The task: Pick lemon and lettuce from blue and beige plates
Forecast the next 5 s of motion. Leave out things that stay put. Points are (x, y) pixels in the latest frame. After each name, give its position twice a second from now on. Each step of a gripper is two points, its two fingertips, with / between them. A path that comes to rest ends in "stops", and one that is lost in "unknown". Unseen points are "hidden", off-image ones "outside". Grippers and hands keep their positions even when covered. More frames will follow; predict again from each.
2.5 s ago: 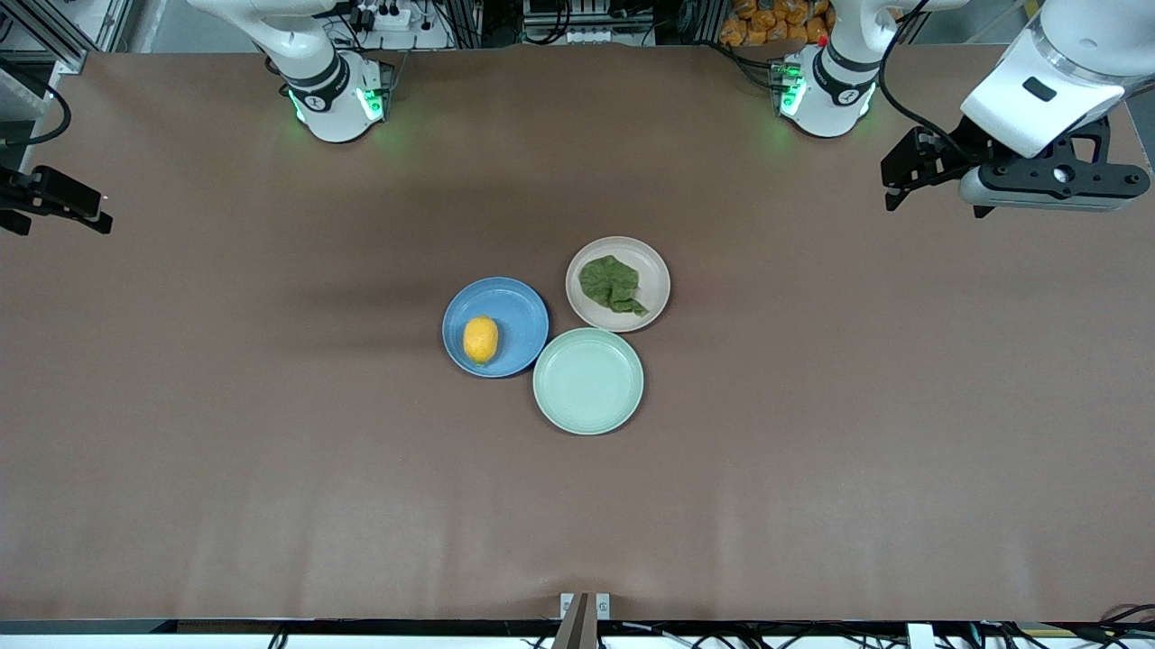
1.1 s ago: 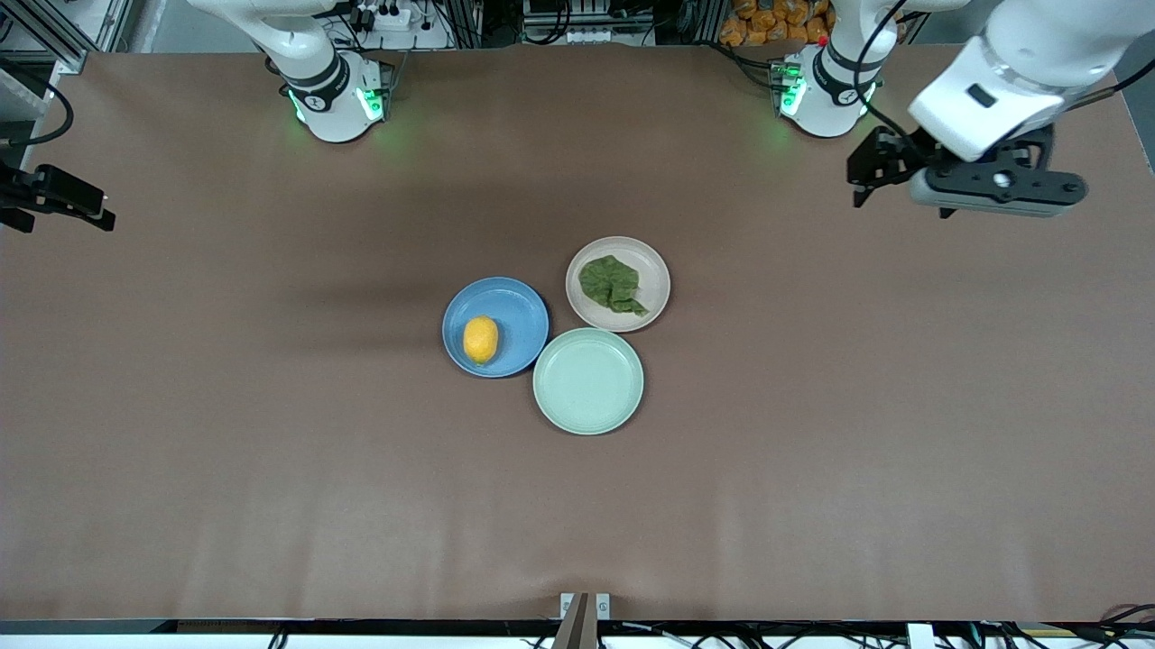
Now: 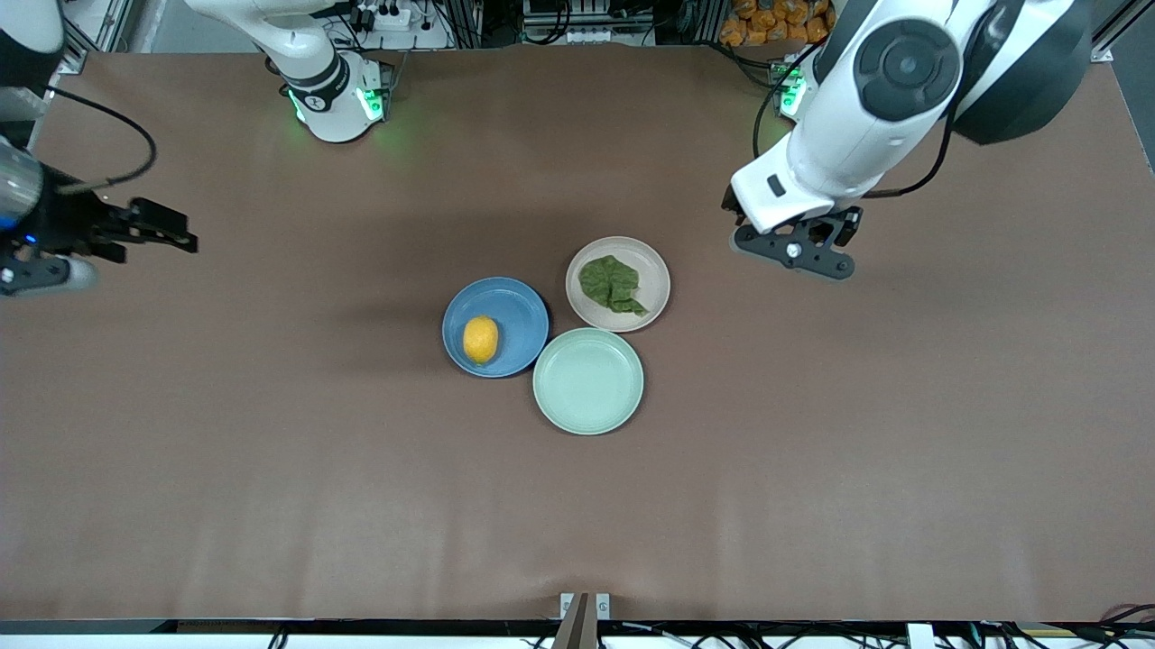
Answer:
robot's left gripper: (740, 222)/(805, 242) (680, 262)/(736, 278) (608, 271)/(660, 280) (596, 281)/(644, 290) (598, 284)/(643, 293) (594, 279)/(637, 289) (592, 280)/(635, 289) (602, 286)/(616, 288) (609, 291)/(611, 291) (609, 293)/(611, 293) (618, 300)/(620, 300)
robot's right gripper: (130, 256)/(196, 246) (202, 286)/(264, 278) (273, 310)/(331, 306) (359, 316)/(413, 317) (408, 324)/(459, 327) (432, 332)/(480, 335) (451, 339)/(497, 343) (459, 342)/(504, 345) (465, 340)/(507, 343) (468, 344)/(496, 346) (448, 342)/(478, 346)

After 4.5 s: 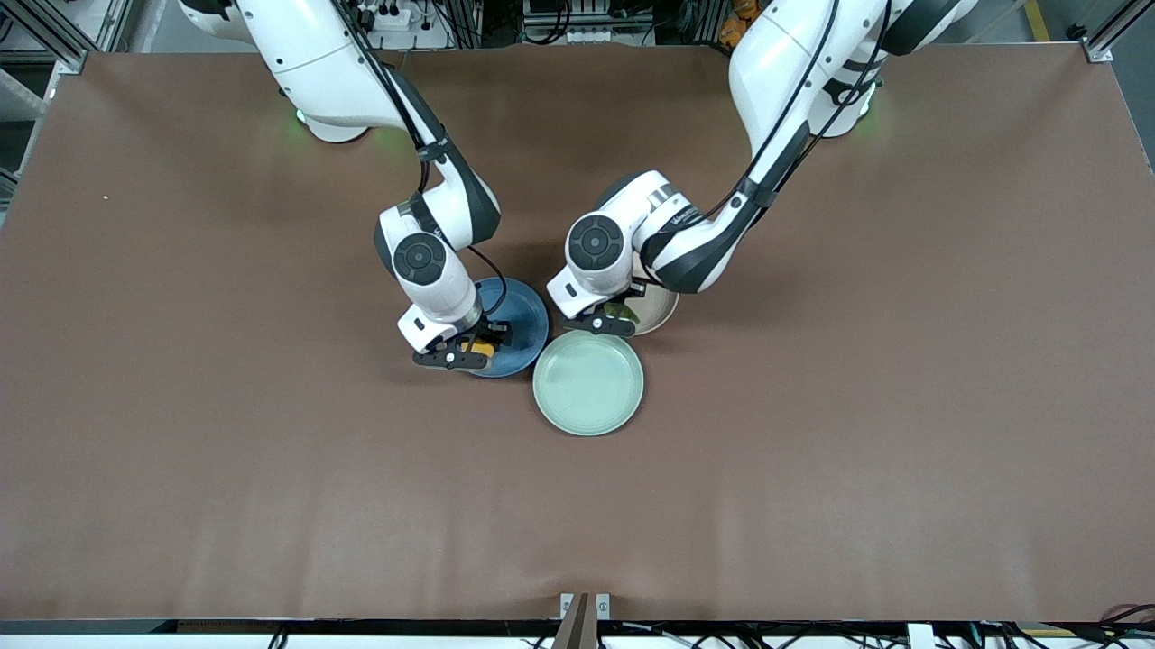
yellow lemon: (478, 343) (457, 346) (393, 352) (322, 353) (274, 349) (264, 350) (265, 354) (266, 358) (271, 364) (274, 370) (274, 374)
green lettuce leaf: (612, 292) (617, 297) hidden hidden hidden hidden hidden hidden hidden (776, 401) (799, 423)
robot's left gripper: (609, 293)/(611, 293) (619, 301)/(621, 302) (640, 317)/(642, 317) (680, 345)/(682, 345) (719, 366)/(721, 366) (681, 336)/(684, 336) (641, 301)/(643, 301) (679, 340)/(681, 340) (715, 376)/(717, 376) (772, 409)/(774, 409) (794, 426)/(796, 426)
robot's right gripper: (467, 345)/(496, 346) (446, 343)/(477, 346) (378, 350)/(411, 351) (307, 350)/(340, 349) (262, 346)/(296, 343) (252, 348)/(286, 344) (254, 353)/(287, 349) (255, 357)/(288, 353) (263, 364)/(295, 360) (265, 374)/(296, 370) (265, 379)/(295, 375)

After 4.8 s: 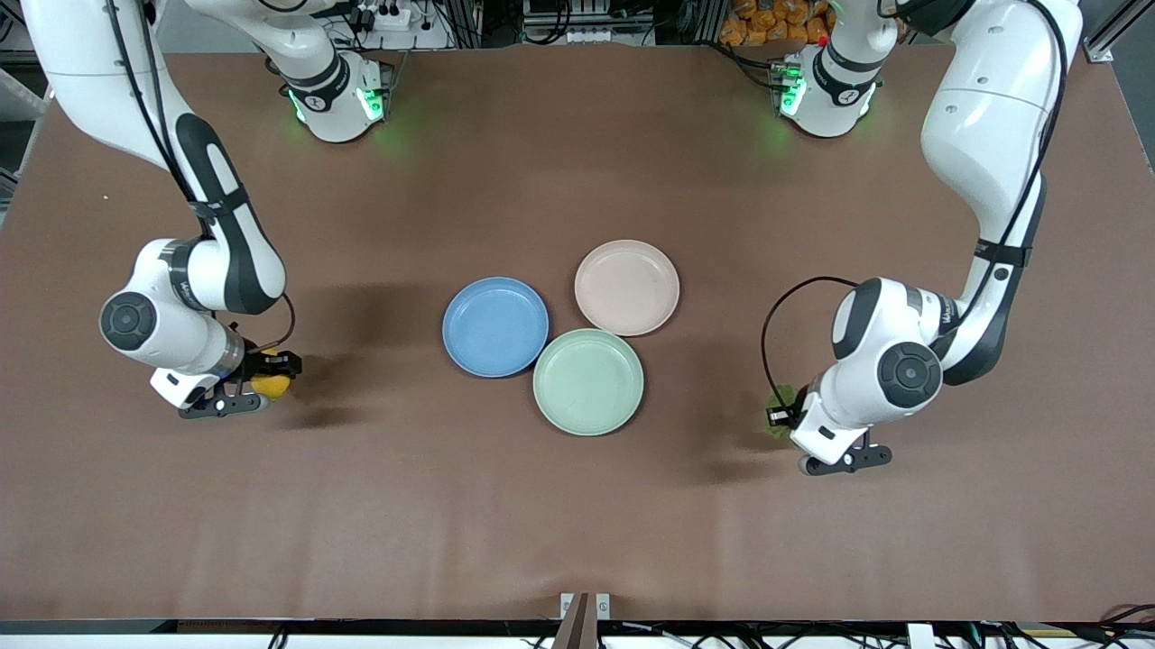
green lettuce leaf: (794, 418) (808, 433) (810, 439) stops
robot's left gripper: (787, 422)/(789, 421) (800, 431)/(803, 430) (791, 434)/(830, 432) (787, 429)/(838, 427) (792, 404)/(844, 402) (805, 360)/(858, 357) (818, 323)/(872, 321) (849, 318)/(909, 315) (872, 299)/(939, 297) (897, 270)/(970, 268) (915, 248)/(991, 246)
robot's right gripper: (261, 378)/(292, 374) (270, 381)/(300, 377) (265, 381)/(306, 375) (256, 380)/(303, 373) (229, 381)/(279, 373) (197, 368)/(251, 360) (163, 348)/(220, 340) (140, 318)/(202, 311) (120, 255)/(184, 247) (77, 221)/(148, 216) (48, 229)/(123, 226)

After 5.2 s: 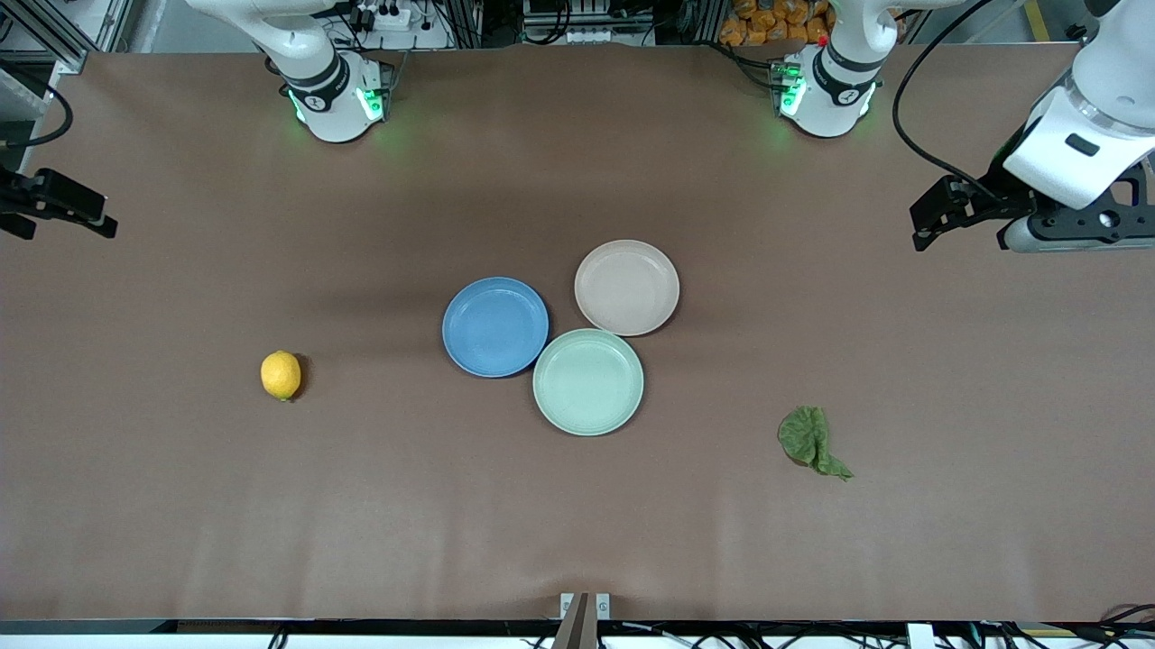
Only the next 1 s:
robot's right gripper: (38, 233)/(113, 231) (25, 248)/(99, 253) (27, 247)/(102, 252)

